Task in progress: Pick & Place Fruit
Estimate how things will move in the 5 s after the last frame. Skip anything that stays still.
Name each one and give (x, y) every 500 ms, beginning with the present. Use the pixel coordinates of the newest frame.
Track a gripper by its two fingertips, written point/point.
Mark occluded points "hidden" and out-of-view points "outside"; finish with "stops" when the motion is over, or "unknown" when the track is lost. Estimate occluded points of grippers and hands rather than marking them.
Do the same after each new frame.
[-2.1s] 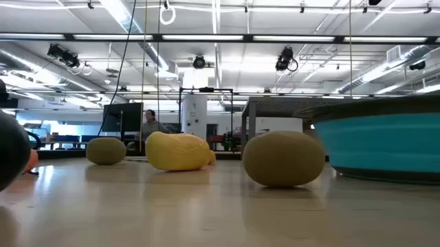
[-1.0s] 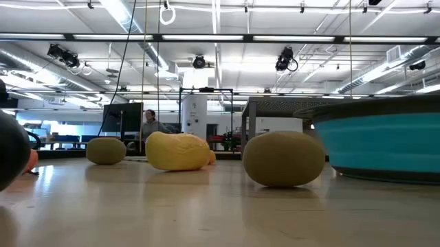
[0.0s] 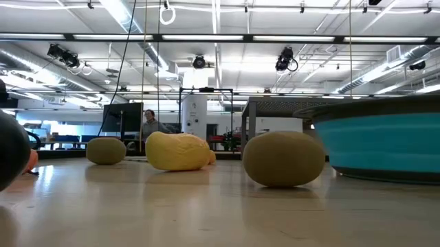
robot's left gripper: outside outside outside outside outside outside outside outside outside outside (155, 27)/(163, 8)
robot's right gripper: outside outside outside outside outside outside outside outside outside (306, 34)/(305, 38) (324, 80)/(320, 88)

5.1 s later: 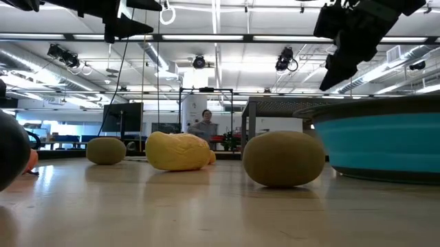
teal collapsible bowl: (407, 139) (407, 139) (407, 139) (407, 139) (408, 139) (397, 134) (346, 107) (324, 82) (308, 62) (314, 67) (316, 74)
robot's left gripper: (154, 29)/(163, 9) (163, 41)/(175, 22) (176, 29)/(180, 7) stops
robot's right gripper: (327, 83)/(322, 91) (327, 110)/(319, 112) (336, 135)/(327, 134) (351, 146)/(344, 145) (346, 143)/(344, 143) (343, 141)/(342, 141) (315, 85)/(314, 86) (303, 41)/(303, 43) (314, 59)/(315, 59) (331, 71)/(332, 71) (330, 76)/(331, 77)

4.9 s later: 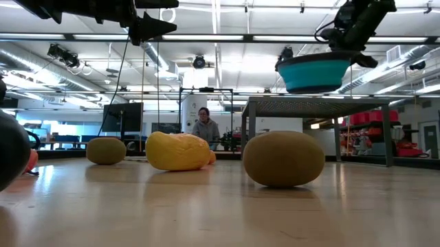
teal collapsible bowl: (316, 73) (316, 79) (317, 80) (319, 80) (318, 80) (325, 80) stops
robot's left gripper: (177, 27)/(179, 4) (177, 27)/(179, 5) (177, 27)/(179, 5) (177, 27)/(179, 5) (178, 26)/(179, 3) (178, 26)/(179, 3) (178, 26)/(179, 3) (175, 34)/(180, 14) stops
robot's right gripper: (330, 76)/(331, 76) (332, 79)/(333, 79) (336, 82)/(337, 82) (333, 81)/(340, 83) (331, 72)/(340, 75) (328, 58)/(336, 60) (303, 20)/(305, 28) (285, 4)/(282, 15) (290, 14)/(279, 27) (279, 23)/(257, 45) (271, 88)/(247, 105)

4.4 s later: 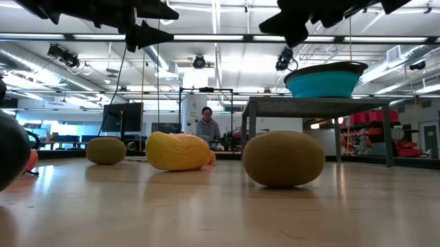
brown kiwi: (283, 159) (283, 159) (283, 159) (283, 159) (282, 157) (286, 144) (302, 99) (318, 55) hidden hidden hidden
robot's left gripper: (175, 37)/(179, 17) (175, 35)/(179, 15) (175, 36)/(179, 16) (172, 49)/(176, 29) (173, 48)/(176, 27) (172, 48)/(176, 27) (172, 48)/(176, 27) (173, 48)/(176, 26) (172, 49)/(176, 27) (172, 49)/(176, 28) (171, 73)/(172, 49)
robot's right gripper: (280, 10)/(261, 32) (272, 79)/(248, 96) (281, 99)/(248, 114) (276, 141)/(247, 141) (285, 162)/(258, 155) (269, 113)/(256, 115) (292, 23)/(301, 27) (310, 42)/(322, 40) (307, 54)/(321, 51) (276, 3)/(277, 19) (272, 34)/(265, 53)

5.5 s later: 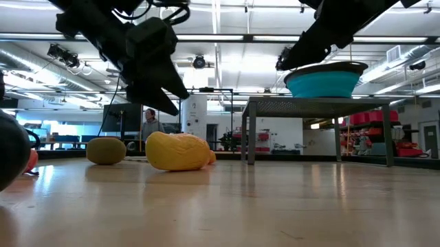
wrinkled yellow mango: (177, 152) (177, 152) (163, 151) (183, 129) (203, 107) (221, 87) (231, 74) (234, 71) (239, 70) (263, 60) (287, 51)
robot's left gripper: (179, 114)/(189, 98) (175, 132)/(193, 125) (170, 149)/(189, 147) (169, 163)/(183, 166) (200, 135)/(206, 140) (233, 87)/(239, 94) (242, 77)/(250, 81) (242, 77)/(251, 80) (239, 72)/(251, 76) (212, 42)/(224, 45) (222, 46)/(231, 26)
robot's right gripper: (291, 56)/(282, 68) (294, 57)/(283, 68) (293, 57)/(283, 68) (293, 57)/(283, 68) (289, 52)/(280, 65) (264, 66)/(258, 68) (254, 69)/(249, 69) (252, 69)/(249, 69) (252, 70)/(249, 69) (265, 73)/(269, 66) (295, 50)/(304, 40)

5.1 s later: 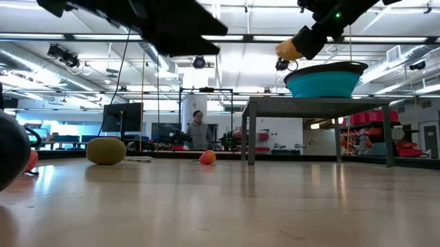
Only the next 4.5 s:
wrinkled yellow mango: (292, 49) (314, 60) hidden hidden hidden hidden hidden hidden hidden hidden
small red-orange fruit: (208, 157) (208, 157) (208, 157) (208, 157) (208, 157) (208, 157) (208, 157) (208, 157) (211, 140) (220, 97)
robot's left gripper: (219, 52)/(227, 35) (215, 55)/(226, 45) (207, 69)/(223, 61) (200, 105)/(216, 103) (198, 121)/(210, 117) (198, 141)/(211, 138) (209, 146)/(219, 146) (210, 163)/(220, 165) (209, 166)/(215, 167) (225, 113)/(227, 113)
robot's right gripper: (299, 49)/(308, 40) (313, 53)/(324, 43) (304, 51)/(319, 41) (290, 7)/(281, 25) (311, 11)/(291, 36) outside/(286, 26) (304, 1)/(286, 28) (303, 6)/(286, 33) (303, 6)/(286, 33) (278, 45)/(276, 61)

